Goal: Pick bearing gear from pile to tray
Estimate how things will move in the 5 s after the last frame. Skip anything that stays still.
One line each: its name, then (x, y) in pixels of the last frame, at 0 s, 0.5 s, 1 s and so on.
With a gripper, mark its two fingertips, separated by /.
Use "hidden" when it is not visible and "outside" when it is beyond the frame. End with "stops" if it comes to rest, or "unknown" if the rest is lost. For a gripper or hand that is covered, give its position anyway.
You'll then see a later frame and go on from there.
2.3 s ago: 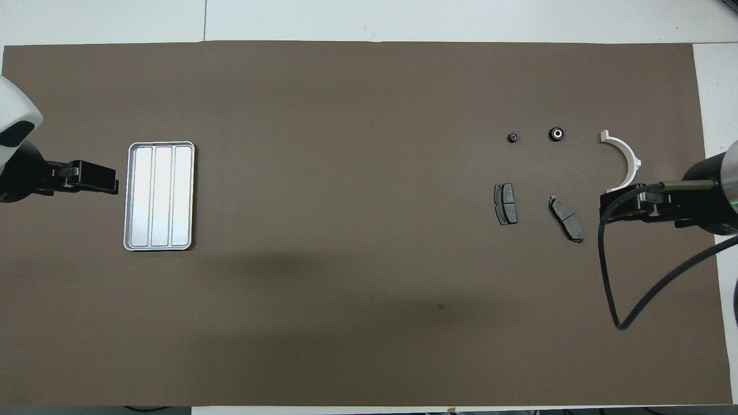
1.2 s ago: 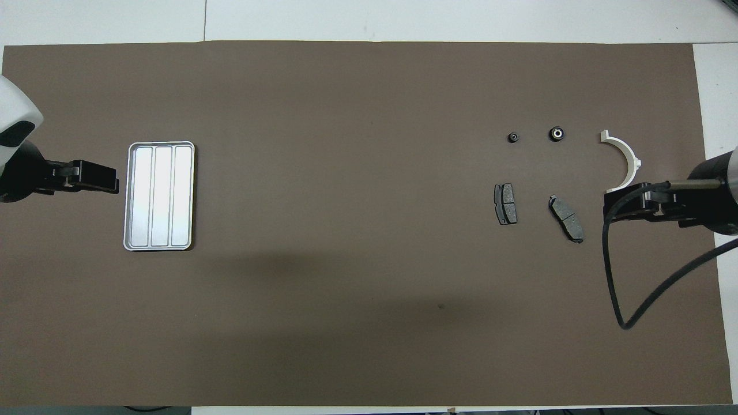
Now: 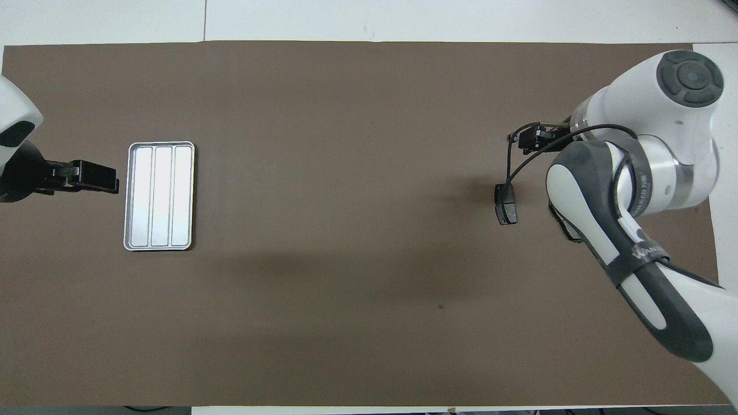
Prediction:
robot's left gripper: (111, 185)/(50, 187) (111, 185)/(50, 187) (112, 185)/(50, 187) (114, 185)/(52, 187) (113, 178)/(51, 182) (116, 174)/(53, 177) (120, 173)/(57, 175) (128, 173)/(66, 174) (133, 174)/(73, 176) (142, 184)/(84, 187) (146, 184)/(90, 187)
robot's right gripper: (573, 156)/(528, 150) (551, 145)/(511, 137) (535, 139)/(501, 129) (527, 139)/(505, 130) (516, 136)/(507, 133) (528, 144)/(518, 141) (490, 159)/(477, 155) (373, 205)/(363, 198) (352, 218)/(343, 211) stops

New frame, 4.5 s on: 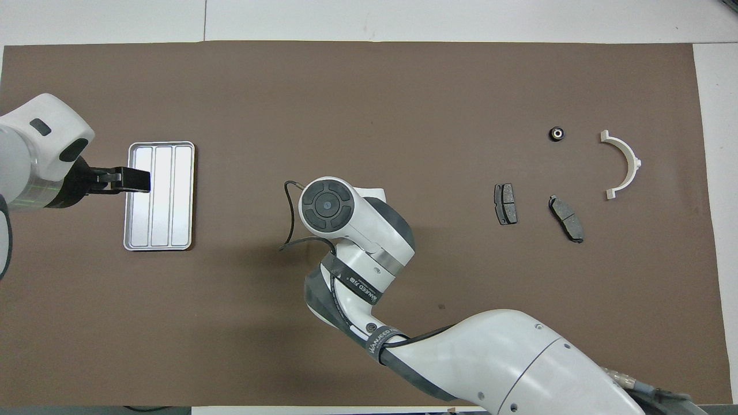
robot's left gripper: (142, 184)/(85, 187) (146, 184)/(90, 187) (172, 181)/(116, 189) (317, 176)/(269, 189) (343, 185)/(301, 197) (353, 205)/(313, 215) (356, 208)/(317, 219) (352, 212)/(314, 223) (344, 215)/(324, 220) (332, 204)/(322, 206) (179, 146)/(165, 147)
robot's right gripper: (345, 218)/(337, 212) (348, 219)/(337, 210) (415, 188)/(380, 161) (541, 152)/(500, 131) (574, 148)/(534, 134) (576, 142)/(538, 131) (572, 139)/(537, 129) (563, 134)/(549, 130) (566, 140)/(551, 136) (579, 142)/(562, 140) (504, 168)/(486, 161)

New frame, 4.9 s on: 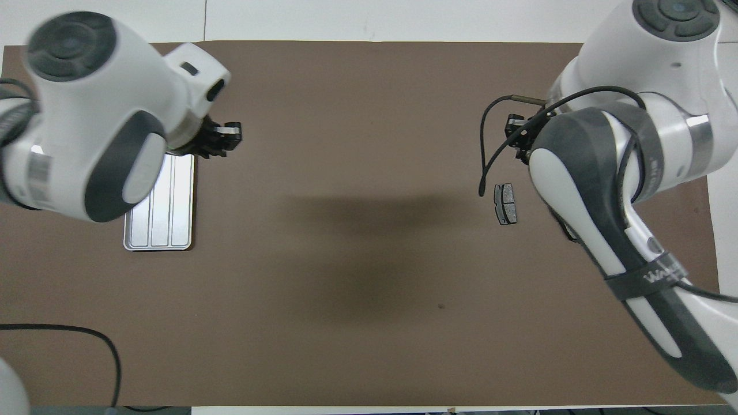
small black bearing gear: hidden hidden (133, 201) (146, 212) (160, 218) (165, 219) (165, 219) (165, 219) hidden (165, 219) (165, 219)
robot's left gripper: (225, 150)/(212, 152) (112, 167)/(99, 166) (129, 200)/(117, 199) (145, 213)/(134, 212) (158, 217)/(147, 216) (162, 219)/(152, 218) (170, 215)/(150, 213) (226, 163)/(177, 168) (349, 200)/(304, 211) (355, 193)/(317, 204) (354, 205)/(316, 214)
robot's right gripper: (538, 159)/(519, 154) (386, 207)/(372, 195) (352, 223)/(340, 212) (349, 220)/(339, 211) (357, 218)/(338, 200) (411, 166)/(382, 133) (455, 151)/(419, 125) (565, 126)/(515, 126) (666, 161)/(603, 164) (673, 199)/(606, 194) (672, 201)/(605, 194)

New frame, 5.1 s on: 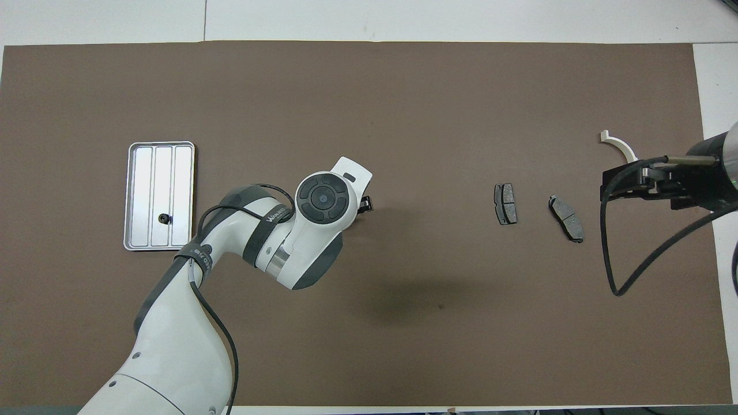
robot's left gripper: (356, 207)/(318, 217) (355, 211)/(318, 220) (345, 215)/(330, 219) (304, 180)/(288, 184) (108, 147)/(89, 148) (147, 166)/(131, 165) (158, 177)/(143, 176) (164, 183)/(149, 183) (166, 185)/(151, 184) (169, 180)/(138, 179) (125, 130)/(77, 134)
robot's right gripper: (671, 200)/(604, 193) (699, 182)/(637, 178) (698, 180)/(636, 177) (702, 177)/(635, 179) (701, 178)/(634, 179) (697, 178)/(631, 179) (697, 178)/(631, 179) (680, 179)/(616, 180) stops

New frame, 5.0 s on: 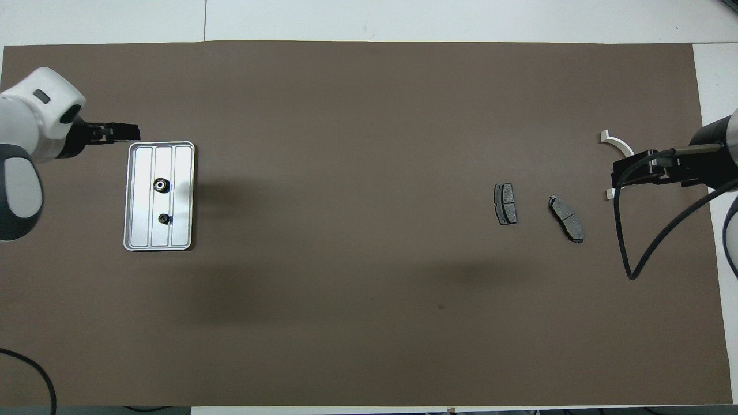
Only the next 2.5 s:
robot's left gripper: (133, 133)/(86, 136) (74, 179)/(13, 188) (106, 185)/(47, 189) (114, 186)/(54, 189) (105, 194)/(43, 196) (101, 195)/(38, 195)

